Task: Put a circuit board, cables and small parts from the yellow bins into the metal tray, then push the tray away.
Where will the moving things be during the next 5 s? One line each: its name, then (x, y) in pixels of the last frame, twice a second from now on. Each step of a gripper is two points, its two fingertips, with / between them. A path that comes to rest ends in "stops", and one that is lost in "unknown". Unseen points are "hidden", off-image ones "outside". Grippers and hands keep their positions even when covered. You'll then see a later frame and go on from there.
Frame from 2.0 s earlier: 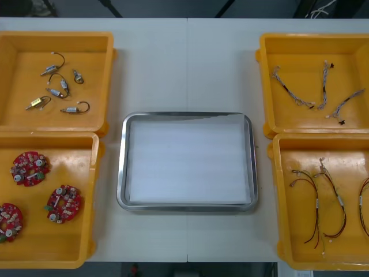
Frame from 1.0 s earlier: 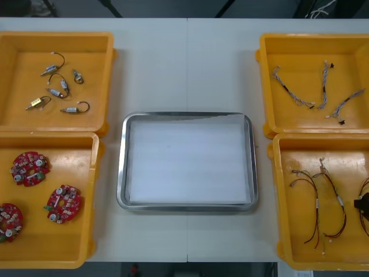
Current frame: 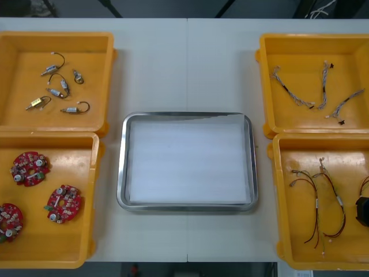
round red circuit board: (7, 223) (7, 222) (8, 222) (8, 221) (9, 211) (3, 203) (6, 184) (48, 165) (93, 168) (138, 174) (143, 174)
red, black and yellow cable: (366, 205) hidden hidden hidden hidden (354, 165) (348, 157) (349, 156) (348, 157) stops
left gripper: outside outside outside (2, 214)/(4, 221) (0, 208)/(0, 215) outside (0, 181)/(0, 187) (37, 160)/(37, 168) (86, 162)/(85, 170) (133, 168)/(132, 176) (140, 168)/(139, 178)
right gripper: (357, 204)/(362, 206) outside outside outside outside (357, 166)/(362, 162) (348, 159)/(353, 154) stops

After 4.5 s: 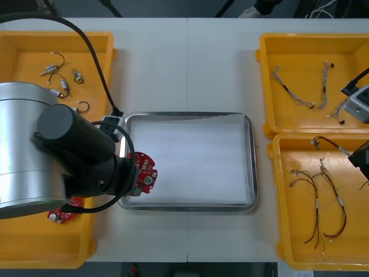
round red circuit board: (138, 174) (143, 174) (149, 175) (155, 176) stops
red, black and yellow cable: (347, 158) (347, 158) (346, 158) (346, 159) (318, 154) (289, 149) hidden hidden hidden (212, 177) (212, 177)
left gripper: (133, 168)/(132, 176) (140, 168)/(139, 178) (147, 168)/(145, 179) (153, 168)/(152, 181) (132, 141)/(131, 159) (111, 114)/(110, 136) (82, 91)/(82, 115) (56, 76)/(57, 100) (40, 70)/(45, 93) (29, 67)/(36, 89) (34, 78)/(40, 96)
right gripper: (348, 159)/(353, 154) (348, 159)/(353, 154) (348, 159)/(352, 155) (348, 160)/(352, 155) (318, 154)/(322, 149) (289, 148)/(292, 143) (253, 154)/(255, 148) (225, 167)/(226, 160) (218, 179)/(218, 173) (215, 186)/(215, 179) (231, 169)/(230, 158)

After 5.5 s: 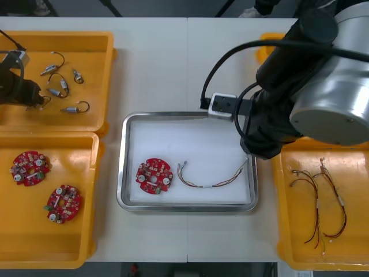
small gold solenoid with wire: (38, 103) (38, 103) (42, 102) (29, 96) (27, 85) (64, 92) (104, 112) (133, 128) (145, 135) (145, 138) (145, 138)
left gripper: (40, 89)/(44, 103) (46, 92)/(48, 105) (46, 97)/(47, 103) (33, 88)/(33, 96) (32, 77)/(32, 85) (72, 85)/(70, 92) (111, 105)/(109, 112) (138, 123)/(137, 130) (147, 131)/(146, 137) (147, 133)/(146, 140) (150, 129)/(150, 144)
right gripper: (247, 153)/(245, 137) (281, 113)/(261, 98) (315, 80)/(296, 68) (338, 70)/(323, 62) (362, 66)/(367, 45) (367, 75)/(368, 55) (365, 75)/(368, 58) (356, 80)/(368, 78) (347, 92)/(366, 104) (339, 95)/(357, 108) (335, 99)/(351, 113)

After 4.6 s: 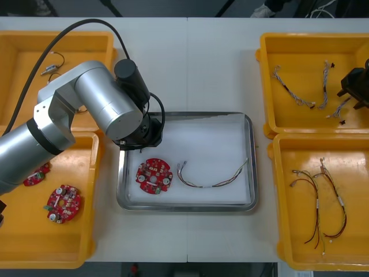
twisted grey cable: (345, 106) (345, 106) (349, 98) (352, 90) (356, 80) (355, 60) (316, 37) (266, 55) (233, 93) (212, 123) (212, 136)
left gripper: (147, 134)/(146, 140) (151, 128)/(152, 145) (122, 102)/(123, 121) (93, 76)/(94, 97) (67, 53)/(69, 75) (56, 42)/(60, 63) (52, 39)/(56, 58) (62, 42)/(64, 58) (61, 50)/(62, 63) (59, 58)/(60, 70) (57, 63)/(59, 73)
right gripper: (338, 95)/(355, 109) (334, 100)/(350, 114) (340, 94)/(352, 104) (346, 87)/(354, 94) (352, 79)/(357, 83) (351, 63)/(357, 65) (312, 41)/(317, 39) (264, 56)/(268, 52) (234, 97)/(236, 91) (215, 128)/(216, 123) (213, 142)/(214, 136)

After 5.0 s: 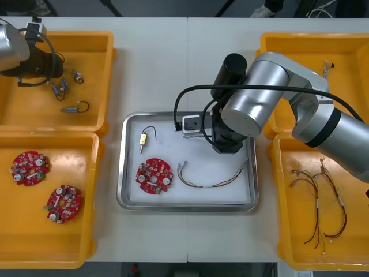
small silver solenoid with wire: (53, 66) (55, 68) (51, 65) (62, 61) (77, 67) (100, 92) (134, 117) hidden (163, 138) stops
left gripper: (57, 63)/(59, 73) (58, 66)/(59, 72) (55, 62)/(56, 68) (67, 58)/(68, 64) (83, 63)/(82, 70) (107, 87)/(106, 95) (138, 113)/(137, 120) (158, 128)/(158, 135) (162, 135)/(162, 141) (163, 133)/(165, 145) (160, 121)/(161, 136)
right gripper: (213, 142)/(214, 136) (214, 150)/(214, 136) (219, 147)/(218, 129) (243, 120)/(235, 104) (273, 102)/(261, 88) (313, 108)/(301, 97) (347, 133)/(336, 124) (361, 157)/(351, 149) (365, 162)/(356, 153) stops

